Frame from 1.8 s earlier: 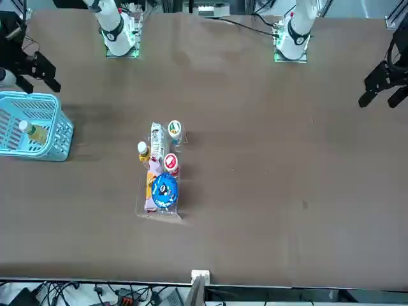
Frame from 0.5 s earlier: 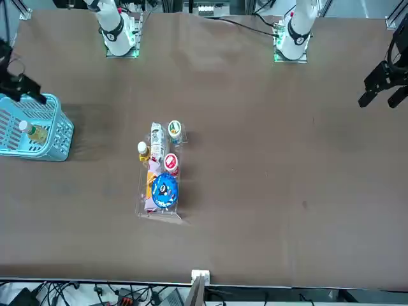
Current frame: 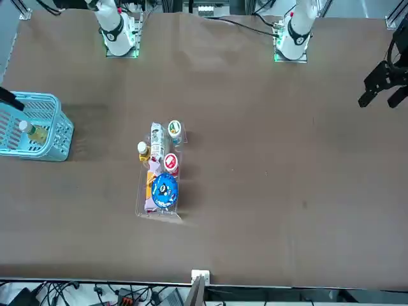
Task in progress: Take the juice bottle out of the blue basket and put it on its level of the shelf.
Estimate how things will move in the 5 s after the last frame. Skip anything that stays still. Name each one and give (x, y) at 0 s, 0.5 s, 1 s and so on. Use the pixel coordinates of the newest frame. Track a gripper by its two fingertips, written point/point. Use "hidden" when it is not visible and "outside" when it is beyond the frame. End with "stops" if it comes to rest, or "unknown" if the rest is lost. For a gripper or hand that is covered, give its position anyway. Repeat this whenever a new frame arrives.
left gripper: (0, 108)/(23, 108) (0, 119)/(8, 115) (5, 123)/(14, 120) (9, 127)/(20, 126) (13, 131)/(24, 130) (16, 135)/(26, 133) (19, 137)/(28, 135) (20, 137)/(30, 135) (22, 137)/(32, 135) stops

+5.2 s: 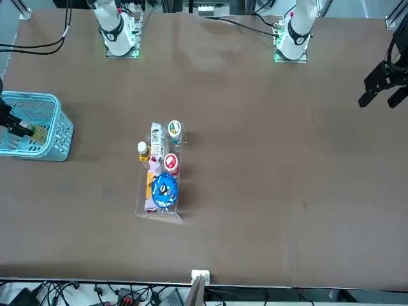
yellow juice bottle with white cap: (34, 132) (34, 132) (34, 132) (34, 132) (30, 128) (17, 115) (8, 106) (18, 109) (45, 121) (76, 136) (91, 151)
left gripper: (24, 136)/(33, 134) (25, 136)/(33, 134) (26, 136)/(34, 133) (26, 136)/(34, 133) (20, 131)/(28, 128) (5, 115)/(12, 112) (0, 103)/(2, 99) (7, 105)/(13, 99) (34, 118)/(42, 111) (66, 134)/(75, 126) (82, 149)/(90, 141)

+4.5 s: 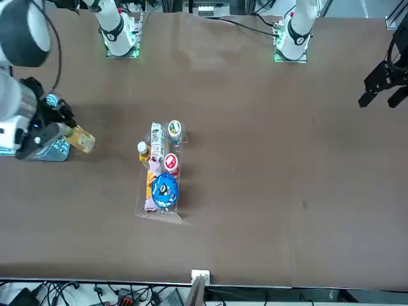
yellow juice bottle with white cap: (76, 136) (91, 151) (106, 165) (120, 178) (131, 182) (137, 184) (141, 185) stops
left gripper: (66, 134)/(75, 126) (82, 149)/(90, 141) (99, 165)/(106, 157) (114, 178)/(120, 170) (126, 183)/(131, 175) (133, 184)/(137, 176) (137, 185)/(141, 177) (138, 185)/(142, 177) (140, 186)/(143, 178) stops

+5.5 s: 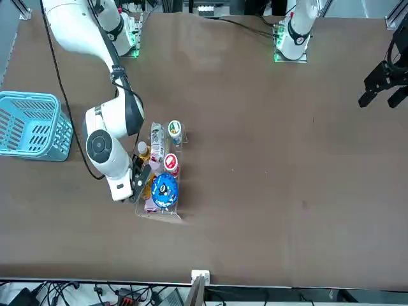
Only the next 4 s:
left gripper: (138, 193)/(145, 175) (129, 193)/(140, 171) (110, 172)/(126, 149) (91, 153)/(112, 138) (68, 143)/(94, 133) (49, 125)/(76, 119) (48, 108)/(75, 104) (44, 98)/(70, 96) (41, 95)/(68, 93)

